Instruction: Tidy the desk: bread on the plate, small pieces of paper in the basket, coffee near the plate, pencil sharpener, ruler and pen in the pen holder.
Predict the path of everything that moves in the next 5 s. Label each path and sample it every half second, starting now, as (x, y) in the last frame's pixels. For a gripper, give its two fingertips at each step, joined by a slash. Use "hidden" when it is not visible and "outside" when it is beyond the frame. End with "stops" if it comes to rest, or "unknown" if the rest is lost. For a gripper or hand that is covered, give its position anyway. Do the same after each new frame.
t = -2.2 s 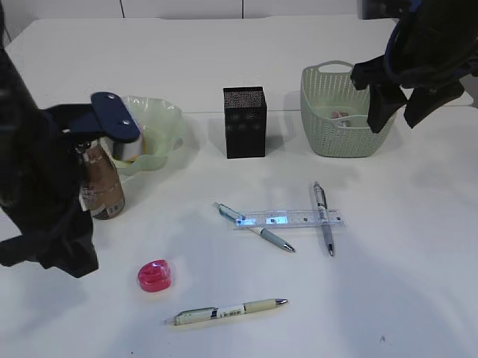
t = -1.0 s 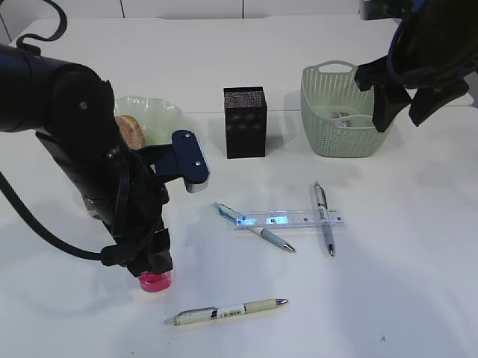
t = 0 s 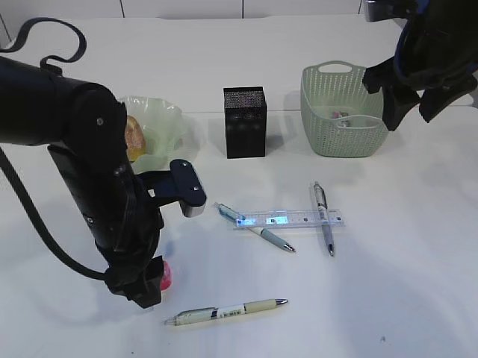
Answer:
pink pencil sharpener: (155, 276) (155, 276) (155, 276) (155, 276) (155, 276) (155, 276) (155, 276) hidden hidden (170, 266) (179, 257)
robot's left gripper: (147, 266)/(155, 301) (152, 252)/(161, 287) (151, 255)/(158, 291) (154, 255)/(162, 290) (154, 253)/(162, 288) (152, 264)/(159, 299) (155, 262)/(161, 297) (156, 266)/(161, 295) (156, 270)/(160, 290) (163, 266)/(168, 285) (176, 253)/(183, 271)

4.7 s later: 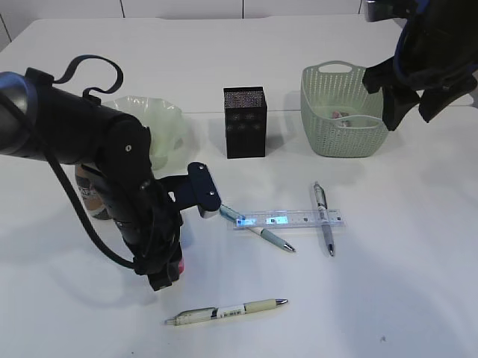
pink pencil sharpener: (170, 266) (184, 252) (222, 188) (245, 119) (242, 83) (244, 68) (250, 68) (256, 67) (251, 71) (247, 75) (244, 80)
robot's left gripper: (169, 256)/(174, 275) (179, 253)/(187, 270) (217, 191)/(230, 204) (238, 105)/(253, 115) (234, 66)/(252, 73) (235, 68)/(253, 74) (243, 62)/(261, 68) (250, 65)/(267, 70) (237, 70)/(254, 74) (238, 75)/(254, 80) (238, 77)/(254, 82)

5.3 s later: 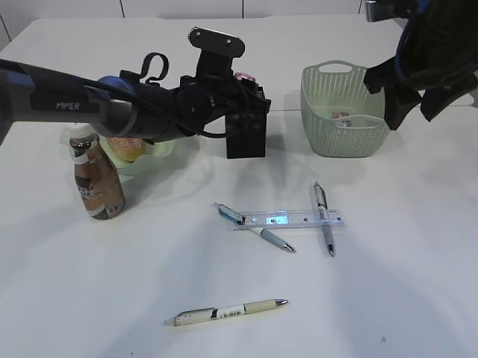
robot's left gripper: (238, 80)/(254, 84) (238, 80)/(255, 84) (234, 79)/(259, 85) (241, 79)/(265, 91) (248, 85)/(270, 102) (264, 71)/(292, 71) (220, 138)/(242, 154) (181, 168)/(203, 188) (170, 109)/(199, 120) (63, 75)/(96, 87) outside
robot's right gripper: (391, 123)/(423, 115) (391, 123)/(423, 115) (391, 123)/(423, 115) (391, 123)/(423, 115) (391, 123)/(423, 115) (390, 117)/(422, 109) (384, 118)/(416, 111) (377, 120)/(408, 113) (357, 124)/(386, 117) (321, 139)/(346, 124) (323, 148)/(339, 127)

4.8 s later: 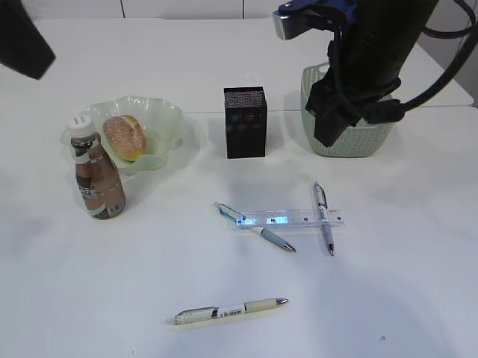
robot's left gripper: outside/(28, 60) outside outside outside outside outside outside outside outside outside outside
robot's right gripper: (323, 140)/(344, 123) (316, 158)/(329, 137) (318, 179)/(319, 154) (310, 215)/(304, 190) (296, 221)/(291, 195) (280, 213)/(279, 183) (290, 213)/(287, 183) (285, 216)/(284, 184) (294, 226)/(287, 195) (288, 223)/(281, 191) (288, 229)/(281, 198)

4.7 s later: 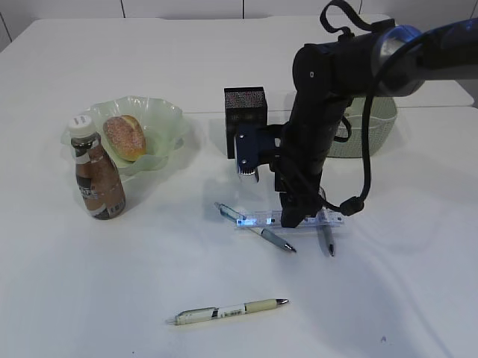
robot's right gripper: (288, 224)/(281, 193) (287, 228)/(279, 197) (287, 235)/(280, 204) (287, 236)/(279, 205) (286, 234)/(279, 204) (290, 240)/(282, 209) (290, 240)/(282, 209) (290, 240)/(282, 209) (288, 236)/(282, 213) stops

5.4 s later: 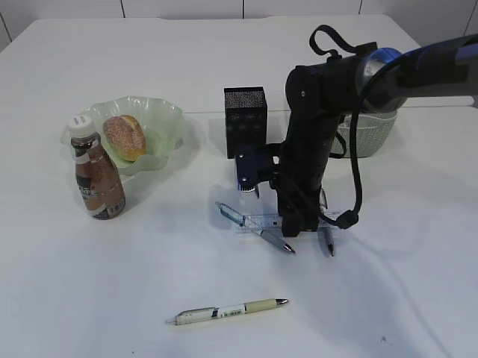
clear plastic ruler: (288, 222) (284, 207) (276, 157) (251, 113) (226, 75) (215, 31) (224, 34) (232, 49) (234, 62) (234, 70) (234, 72)
robot's right gripper: (289, 233)/(285, 217) (287, 220)/(283, 205) (267, 167)/(269, 152) (243, 123)/(249, 109) (221, 83)/(231, 70) (202, 29)/(216, 18) (216, 37)/(232, 32) (225, 50)/(240, 46) (225, 62)/(241, 58) (225, 68)/(240, 64) (224, 72)/(239, 68)

